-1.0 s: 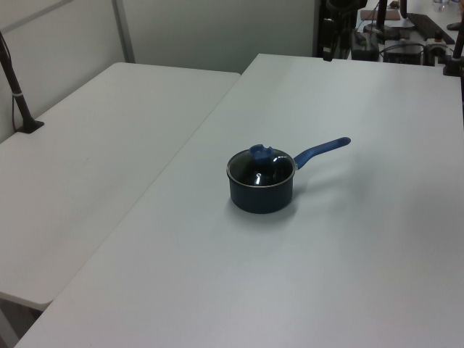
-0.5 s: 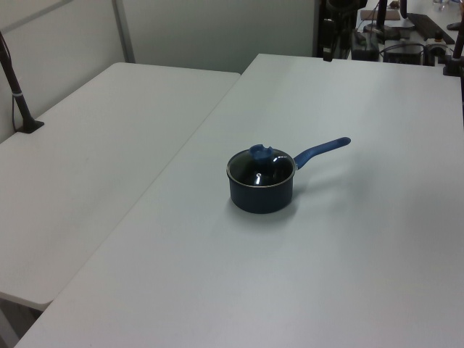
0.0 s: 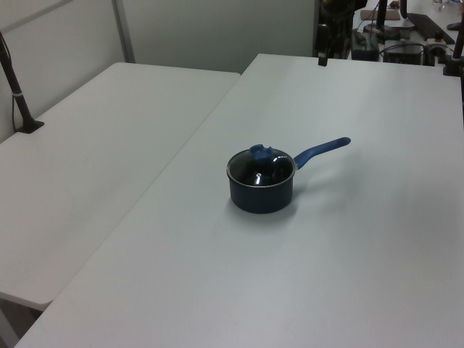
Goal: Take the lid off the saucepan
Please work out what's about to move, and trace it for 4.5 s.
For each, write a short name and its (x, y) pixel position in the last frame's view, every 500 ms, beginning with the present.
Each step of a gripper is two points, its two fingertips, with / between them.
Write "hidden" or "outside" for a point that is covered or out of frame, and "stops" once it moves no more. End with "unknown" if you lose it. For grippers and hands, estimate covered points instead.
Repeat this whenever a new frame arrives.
glass lid with blue knob: (261, 166) (261, 166) (261, 166) (261, 166) (269, 142) (298, 110) (313, 121) (316, 128) stops
gripper: (337, 55)/(322, 67) (288, 97)/(274, 111) (267, 144)/(251, 161) (263, 152)/(253, 163) (270, 131)/(261, 142) (299, 97)/(291, 106) (316, 110)/(307, 118) (320, 116)/(311, 124) (324, 103)/(309, 115) (347, 54)/(335, 68)

